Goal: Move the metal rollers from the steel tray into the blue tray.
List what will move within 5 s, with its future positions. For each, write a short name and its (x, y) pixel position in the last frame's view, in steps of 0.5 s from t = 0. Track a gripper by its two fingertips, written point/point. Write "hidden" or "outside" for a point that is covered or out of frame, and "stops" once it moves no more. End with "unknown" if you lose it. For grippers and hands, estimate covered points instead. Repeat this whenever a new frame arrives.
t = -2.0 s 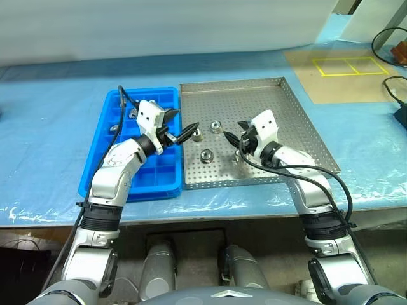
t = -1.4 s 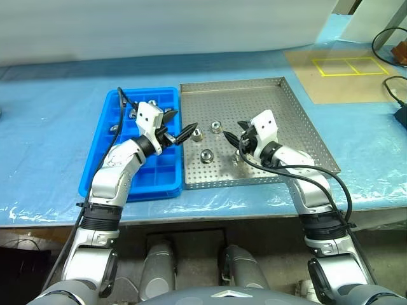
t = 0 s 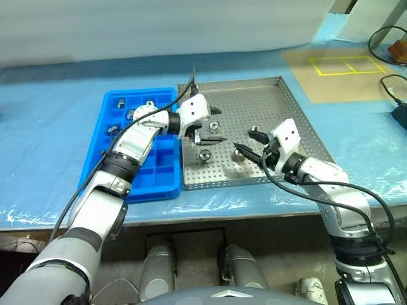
metal roller: (205, 156) (201, 156) (200, 156) (200, 157) (200, 156) (191, 141) (158, 118) (113, 141) (116, 149) (124, 151) hidden
metal roller: (214, 126) (209, 126) (208, 127) (208, 127) (207, 128) (209, 128) (213, 128) hidden (238, 129) (237, 129) (231, 128)
metal roller: (256, 132) (250, 130) (249, 131) (249, 131) (249, 132) (250, 132) hidden (275, 137) (280, 139) (279, 139) hidden
left gripper: (223, 112)/(228, 139) (213, 140)/(212, 161) (206, 149)/(204, 168) (204, 151)/(202, 168) (203, 151)/(200, 166) (196, 135)/(194, 149) (160, 111)/(163, 125) (111, 133)/(122, 143) (113, 142)/(125, 150) (117, 140)/(133, 152) (155, 117)/(170, 132)
right gripper: (247, 132)/(233, 144) (254, 142)/(240, 153) (255, 145)/(241, 155) (255, 146)/(240, 156) (255, 146)/(240, 156) (251, 144)/(236, 156) (212, 123)/(202, 140) (167, 123)/(161, 142) (164, 131)/(160, 150) (172, 131)/(168, 149) (204, 115)/(196, 131)

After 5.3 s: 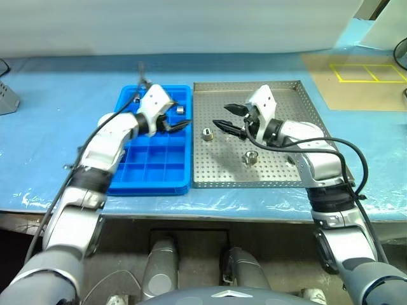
metal roller: (207, 134) (196, 135) (191, 135) (184, 136) (181, 137) (180, 138) (189, 123) (178, 113) (156, 127) (148, 134) (148, 136)
metal roller: (251, 158) (241, 155) (235, 154) (233, 154) (231, 153) (230, 153) (230, 153) (238, 155) (252, 159) (257, 160) (257, 159)
metal roller: (227, 127) (216, 127) (209, 126) (207, 126) (205, 126) (204, 126) (205, 126) (214, 127) (230, 127) hidden hidden
metal roller: hidden (254, 132) (249, 130) (247, 130) (245, 129) (244, 129) (244, 129) hidden hidden hidden hidden
left gripper: (178, 103)/(191, 121) (194, 105)/(195, 125) (191, 115)/(188, 132) (186, 125)/(184, 140) (183, 129)/(181, 141) (182, 130)/(180, 140) (190, 116)/(188, 126) (175, 105)/(175, 116) (150, 121)/(155, 129) (142, 130)/(150, 135) (143, 124)/(155, 132)
right gripper: (223, 106)/(212, 121) (237, 119)/(223, 131) (244, 127)/(229, 138) (242, 131)/(227, 140) (243, 131)/(227, 141) (242, 130)/(227, 141) (239, 125)/(224, 137) (213, 120)/(203, 137) (187, 124)/(182, 143) (184, 128)/(180, 148) (188, 127)/(184, 147)

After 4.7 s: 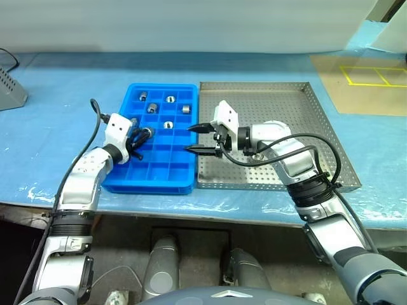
metal roller: (148, 133) (148, 139) (135, 144) (122, 150) (121, 151) (120, 152) (119, 152) (118, 152) (118, 152) hidden hidden
metal roller: (257, 159) (258, 159) (245, 156) (233, 153) (233, 153) (228, 156) (223, 155) (218, 144) (211, 126) (167, 130) (152, 147)
metal roller: hidden hidden hidden hidden (206, 126) (205, 126) (203, 126) hidden hidden (219, 127) hidden
left gripper: (141, 129)/(150, 133) (145, 121)/(158, 132) (185, 129)/(194, 142) (226, 137)/(229, 153) (233, 144)/(235, 160) (236, 148)/(240, 163) (232, 149)/(236, 161) (226, 137)/(230, 150) (219, 118)/(224, 131) (174, 118)/(182, 131) (153, 132)/(166, 146)
right gripper: (187, 129)/(183, 148) (189, 126)/(184, 146) (226, 130)/(216, 146) (263, 133)/(248, 146) (272, 134)/(255, 146) (273, 136)/(257, 148) (271, 137)/(255, 149) (266, 132)/(251, 144) (258, 123)/(244, 137) (205, 115)/(196, 133) (190, 122)/(186, 141)

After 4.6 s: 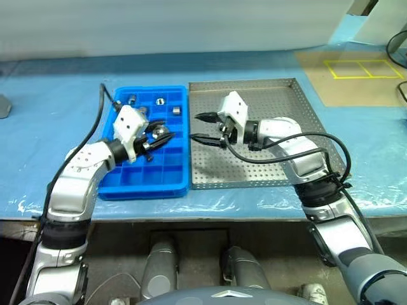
metal roller: hidden hidden (121, 153) (121, 152) hidden hidden hidden hidden hidden (130, 148) (125, 151)
metal roller: hidden hidden (144, 141) (145, 140) hidden hidden hidden hidden (140, 141) (153, 137) (148, 139)
metal roller: (160, 133) (150, 150) (140, 167) (135, 175) (132, 177) (131, 178) (132, 177) (132, 177) (134, 176) (145, 170) (140, 172)
metal roller: (224, 127) hidden hidden hidden (223, 127) (221, 128) (207, 128) (190, 127) (172, 130) (154, 143) (160, 149)
metal roller: hidden hidden hidden hidden hidden (288, 152) (290, 153) (290, 153) (293, 155) (307, 163) (302, 161)
metal roller: hidden hidden hidden hidden hidden (261, 132) (262, 132) (262, 132) (265, 134) (280, 139) (275, 137)
left gripper: (165, 121)/(175, 133) (150, 135)/(163, 149) (136, 148)/(152, 165) (142, 143)/(159, 160) (176, 118)/(191, 135) (177, 119)/(191, 137) (160, 120)/(176, 138) (139, 120)/(156, 138) (120, 126)/(139, 144) (112, 156)/(131, 173) (132, 152)/(148, 169)
right gripper: (194, 117)/(189, 136) (189, 123)/(185, 142) (185, 129)/(181, 148) (197, 124)/(191, 139) (224, 108)/(211, 114) (224, 118)/(212, 125) (210, 122)/(198, 130) (193, 122)/(180, 131) (175, 125)/(162, 135) (156, 138)/(144, 150) (165, 132)/(159, 151)

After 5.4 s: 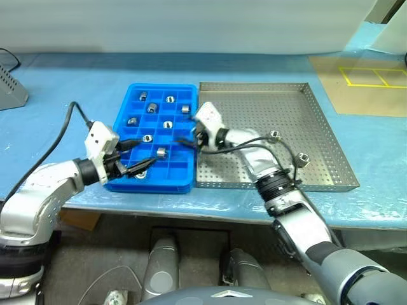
metal roller: (124, 151) hidden (103, 162) (104, 163) (102, 164) (100, 164) hidden hidden (118, 154) hidden hidden
metal roller: (140, 173) hidden hidden hidden hidden hidden (121, 184) (129, 178) (134, 175) (134, 175) (124, 182)
metal roller: (162, 152) hidden hidden hidden hidden hidden (141, 160) (150, 156) (155, 154) (155, 154) (145, 158)
metal roller: (301, 160) (282, 152) (277, 151) (277, 152) (278, 150) (267, 139) (223, 128) (180, 134) (173, 136) (176, 139) (162, 139)
metal roller: (274, 137) (256, 131) (250, 130) (250, 131) (247, 131) (246, 129) (249, 129) (260, 132) (266, 133) (266, 133) (253, 129)
left gripper: (142, 140)/(157, 159) (212, 137)/(221, 158) (219, 139)/(226, 160) (222, 139)/(229, 160) (222, 138)/(229, 159) (212, 132)/(220, 154) (182, 127)/(193, 148) (148, 130)/(164, 148) (140, 129)/(157, 146) (156, 127)/(172, 144) (178, 121)/(192, 138)
right gripper: (189, 118)/(176, 140) (258, 112)/(238, 126) (282, 144)/(265, 147) (284, 143)/(268, 145) (281, 143)/(269, 145) (266, 130)/(256, 133) (217, 118)/(210, 124) (174, 127)/(168, 134) (174, 123)/(167, 132) (195, 108)/(184, 121) (248, 108)/(233, 114)

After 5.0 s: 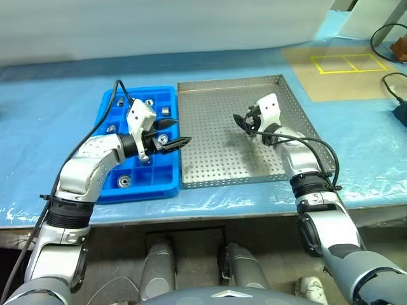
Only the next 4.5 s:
metal roller: hidden hidden hidden hidden hidden (153, 137) (150, 138) (142, 140) hidden hidden
metal roller: (124, 182) (125, 181) (125, 181) (126, 180) (136, 175) (145, 170) (142, 172) (132, 177) (126, 181) (127, 180)
metal roller: (145, 158) (145, 158) (145, 158) (147, 156) (157, 154) (167, 151) (164, 152) (152, 155) (146, 157) (147, 157)
metal roller: (162, 139) (163, 139) (163, 139) (165, 139) (176, 137) (186, 136) (183, 136) (171, 137) (164, 139) (165, 139)
metal roller: (253, 129) (252, 133) (252, 134) (198, 119) (182, 146) (181, 171) (178, 172) (170, 173) (165, 175) (164, 174)
left gripper: (178, 121)/(192, 138) (179, 123)/(191, 140) (179, 123)/(191, 141) (165, 135)/(176, 155) (149, 143)/(164, 164) (139, 148)/(157, 167) (143, 129)/(160, 148) (166, 119)/(181, 134) (176, 118)/(191, 131) (174, 119)/(189, 133)
right gripper: (248, 108)/(233, 114) (254, 125)/(240, 130) (252, 128)/(242, 131) (193, 112)/(184, 124) (176, 135)/(172, 152) (175, 156)/(173, 177) (205, 127)/(196, 146) (241, 115)/(225, 131) (248, 114)/(232, 129) (245, 112)/(229, 128)

